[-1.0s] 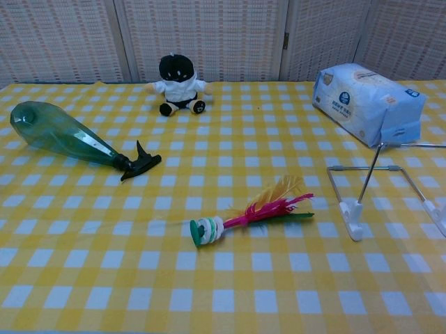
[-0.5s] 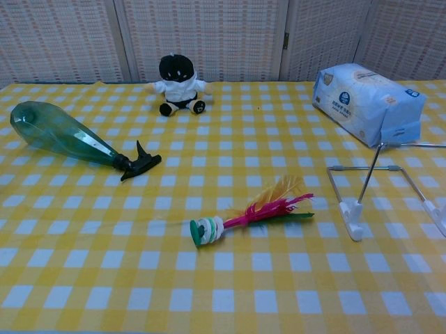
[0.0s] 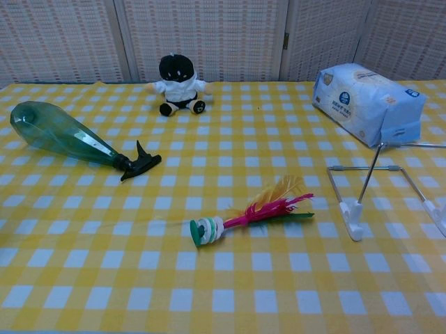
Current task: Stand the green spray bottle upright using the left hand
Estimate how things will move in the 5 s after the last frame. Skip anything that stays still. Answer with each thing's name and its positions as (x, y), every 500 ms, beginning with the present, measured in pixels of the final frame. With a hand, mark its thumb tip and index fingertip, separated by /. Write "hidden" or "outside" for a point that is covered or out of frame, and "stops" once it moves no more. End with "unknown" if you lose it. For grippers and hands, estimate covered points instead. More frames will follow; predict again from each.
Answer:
green spray bottle: (75, 139) (75, 139) (75, 139) (75, 139) (75, 139) (75, 139) (75, 136) (83, 118) (89, 93) (70, 72) (56, 90)
left robot hand: outside (51, 180)/(91, 125) (77, 176)/(106, 137) (87, 171)/(111, 140) (98, 173)/(121, 144) (110, 172)/(125, 154) (111, 168)/(121, 156) (109, 127)/(117, 109) (92, 86)/(100, 53) (54, 31)/(59, 10) (34, 29)/(36, 8)

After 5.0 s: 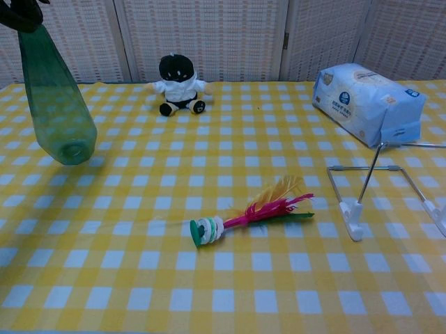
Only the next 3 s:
green spray bottle: (56, 90) (54, 101) (55, 100) (62, 102) (66, 103) (56, 106) (54, 109)
left robot hand: (34, 29)/(36, 8) (31, 35)/(32, 14) (29, 35)/(30, 14) (29, 34)/(26, 12) (26, 31)/(19, 8) outside outside

